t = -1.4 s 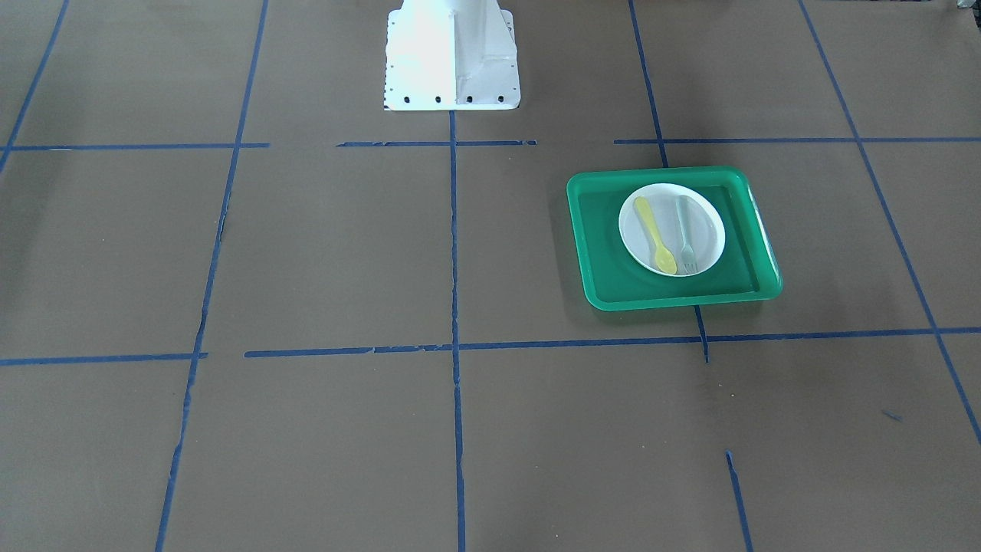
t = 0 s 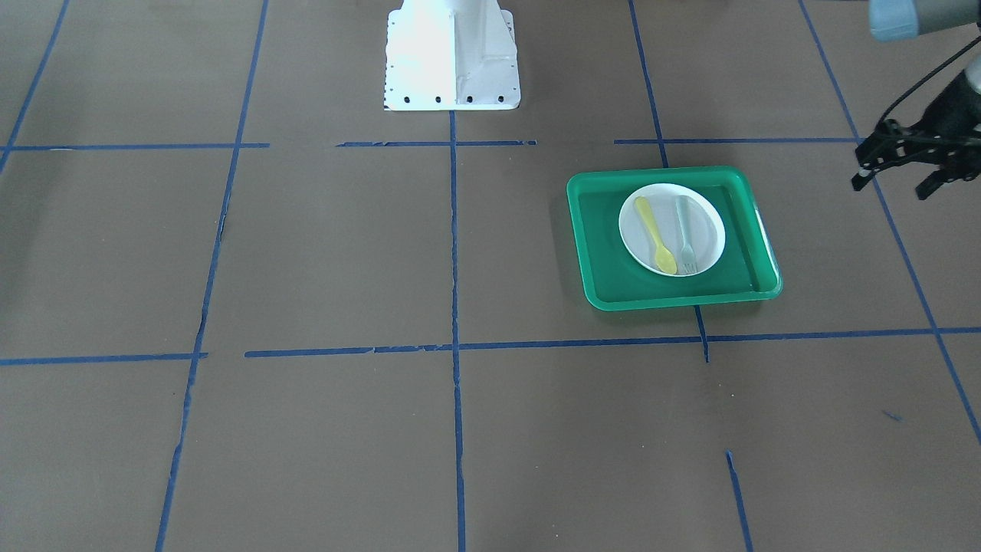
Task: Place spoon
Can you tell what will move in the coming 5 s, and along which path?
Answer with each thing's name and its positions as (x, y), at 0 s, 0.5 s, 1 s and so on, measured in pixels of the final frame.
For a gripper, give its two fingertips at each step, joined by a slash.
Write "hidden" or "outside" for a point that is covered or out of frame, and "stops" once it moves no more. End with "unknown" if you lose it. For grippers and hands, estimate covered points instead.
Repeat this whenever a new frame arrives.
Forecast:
yellow plastic spoon: (656, 238) (656, 238) (656, 238) (656, 238) (656, 238) (657, 237) (650, 236) (622, 242) (613, 247) (608, 252) (607, 253)
robot's left gripper: (919, 195)/(858, 187) (762, 217)/(709, 215) (695, 229)/(650, 232) (673, 238)/(639, 241) (665, 238)/(641, 240) (658, 239)/(648, 240) (657, 232)/(650, 232) (623, 240)/(615, 241) (618, 246)/(605, 247) (651, 233)/(601, 234) (842, 237)/(780, 227)

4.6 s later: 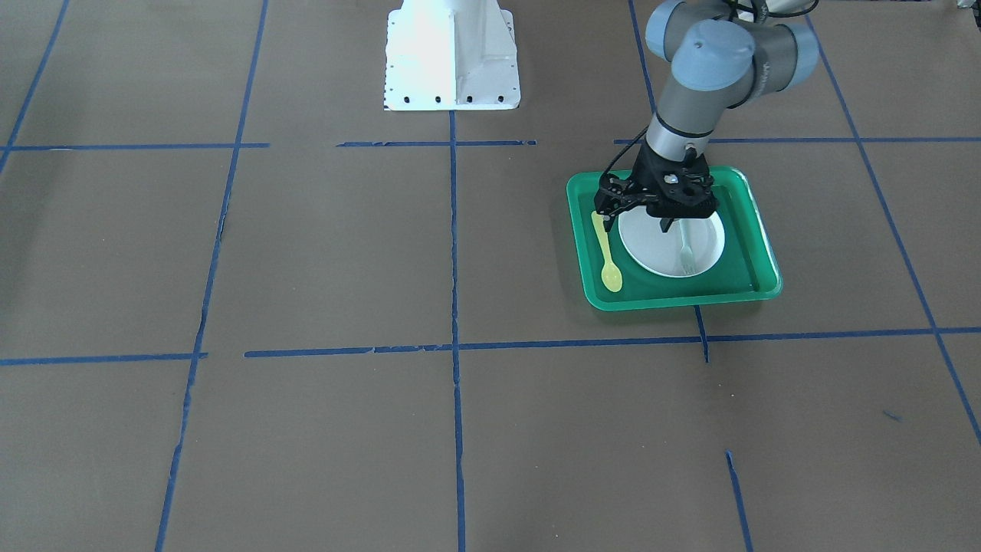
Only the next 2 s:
robot's left gripper: (663, 232)/(611, 232) (882, 234)/(820, 223) outside outside outside

